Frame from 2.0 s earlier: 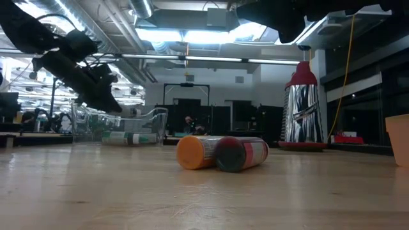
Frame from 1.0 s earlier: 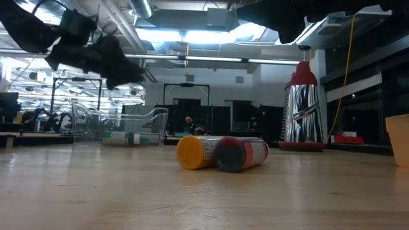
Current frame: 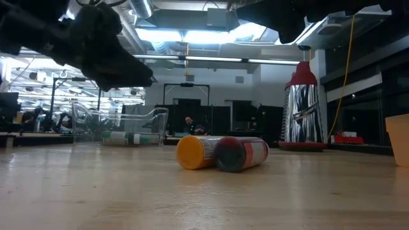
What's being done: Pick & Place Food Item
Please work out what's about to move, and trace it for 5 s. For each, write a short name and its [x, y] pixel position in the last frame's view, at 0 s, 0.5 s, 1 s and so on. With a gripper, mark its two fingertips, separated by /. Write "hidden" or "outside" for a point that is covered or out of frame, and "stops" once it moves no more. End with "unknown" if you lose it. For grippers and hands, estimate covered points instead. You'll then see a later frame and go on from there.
orange-yellow food coloring bottle: [203, 152] [203, 152] [203, 152] [204, 151] [205, 149] [194, 145] [159, 117] [129, 69] [119, 86] [125, 104] [135, 123]
robot's left gripper: [151, 83]/[152, 74] [206, 101]/[217, 93] [209, 125]/[223, 118] [208, 143]/[221, 136] [208, 170]/[221, 167] [208, 170]/[214, 169] [167, 122]/[170, 120] [137, 73]/[140, 71] [124, 89]/[127, 88] [126, 111]/[129, 110] [135, 103]/[140, 101]

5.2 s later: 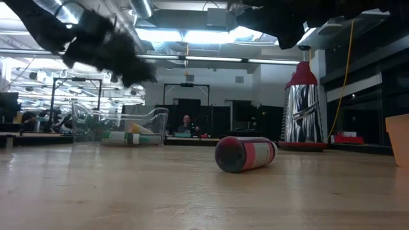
robot's left gripper: [155, 80]/[155, 72] [167, 6]/outside [168, 59]/[166, 45] [213, 88]/[220, 77] [234, 98]/[246, 88] [226, 109]/[239, 100] [221, 113]/[233, 104] [223, 110]/[236, 101] [224, 111]/[237, 102] [225, 114]/[237, 103] [227, 147]/[240, 139]
robot's right gripper: outside/[234, 18] outside/[234, 18] outside/[234, 17] outside/[234, 17] outside/[234, 17] outside/[234, 17] outside outside outside outside/[389, 1] outside/[378, 16]

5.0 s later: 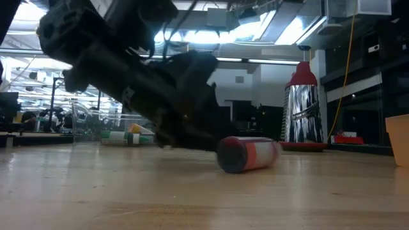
red food coloring bottle: [249, 155] [248, 154] [248, 153] [243, 152] [239, 151] [243, 151] [248, 138] [251, 107] [215, 62] [157, 58] [135, 78]
robot's left gripper: [227, 147]/[240, 139] [267, 128]/[282, 111] [267, 135]/[288, 120] [254, 142]/[276, 133] [249, 120]/[269, 114] [233, 146]/[253, 141] [237, 164]/[252, 164] [254, 137]/[261, 136] [226, 55]/[229, 50] [158, 61]/[160, 57] [137, 84]/[139, 81]

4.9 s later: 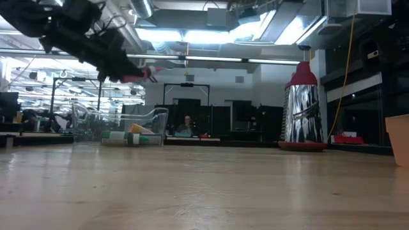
red food coloring bottle: [138, 74] [124, 95] [137, 110] [150, 124] [152, 127] stops
robot's left gripper: [141, 78]/[143, 75] [127, 99]/[132, 96] [132, 97]/[138, 93] [143, 42]/[143, 31] outside outside outside outside outside outside [110, 36]/[101, 29]
robot's right gripper: outside/[374, 23] outside/[374, 23] outside/[374, 23] outside/[379, 11] outside outside outside outside outside outside outside

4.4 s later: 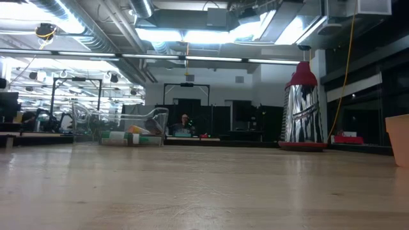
robot's left gripper: outside [108, 29]/[98, 21] [112, 45]/[104, 38] [116, 66]/[110, 64] [118, 79]/[111, 76] [118, 80]/[111, 75] [109, 47]/[96, 40] [105, 36]/[89, 27] [109, 39]/[95, 31] [110, 41]/[98, 34] [112, 43]/[101, 37]
robot's right gripper: outside outside outside outside/[375, 45] outside/[369, 52] outside/[368, 49] outside/[369, 49] outside/[369, 50] outside/[363, 18] outside/[364, 15] [383, 1]/[350, 23]

